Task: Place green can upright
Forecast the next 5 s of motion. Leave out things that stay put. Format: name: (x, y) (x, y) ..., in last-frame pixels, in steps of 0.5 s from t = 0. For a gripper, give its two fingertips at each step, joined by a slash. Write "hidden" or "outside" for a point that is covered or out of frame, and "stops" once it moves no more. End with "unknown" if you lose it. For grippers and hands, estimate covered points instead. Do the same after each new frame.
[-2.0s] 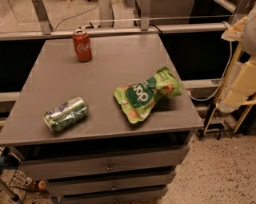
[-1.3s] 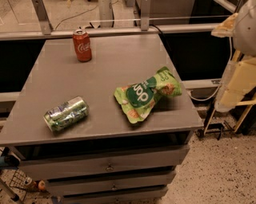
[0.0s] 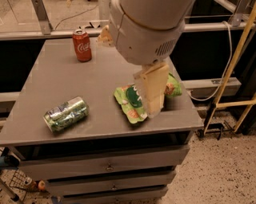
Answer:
robot gripper: (152, 116)/(98, 43) (128, 104)/(73, 52) (117, 108)/(68, 69) (110, 115)/(66, 83) (103, 121)/(59, 90) (96, 126)/(53, 97) (87, 127)/(46, 96) (81, 129)/(47, 94) (76, 131)/(50, 97) (73, 130)/(55, 102) (69, 126)/(60, 105)

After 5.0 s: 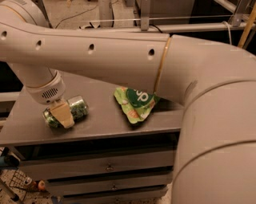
green can: (66, 112) (67, 101) (70, 88) (71, 84) (68, 84) (68, 84) (70, 83) (75, 82) (75, 84) (75, 88) (74, 93)
robot gripper: (69, 126)/(60, 105) (71, 115)/(62, 92) (73, 101)/(65, 77) (71, 98)/(63, 70) (67, 98)/(62, 70) (66, 98)/(63, 70) (66, 97)/(67, 68) (68, 95)/(74, 66) (67, 95)/(76, 68) (65, 98)/(76, 73) (64, 102)/(75, 79)

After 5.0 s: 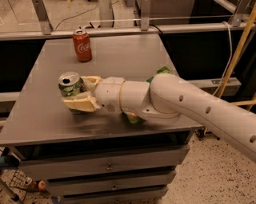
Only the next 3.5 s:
green can: (74, 93) (75, 96) (76, 98) (74, 99) stops
robot gripper: (64, 102)/(75, 79) (64, 104)/(77, 82) (64, 105)/(78, 84) (63, 106)/(76, 85) (60, 108)/(77, 85) (65, 118)/(92, 76) (81, 116)/(110, 67) (100, 108)/(128, 59)

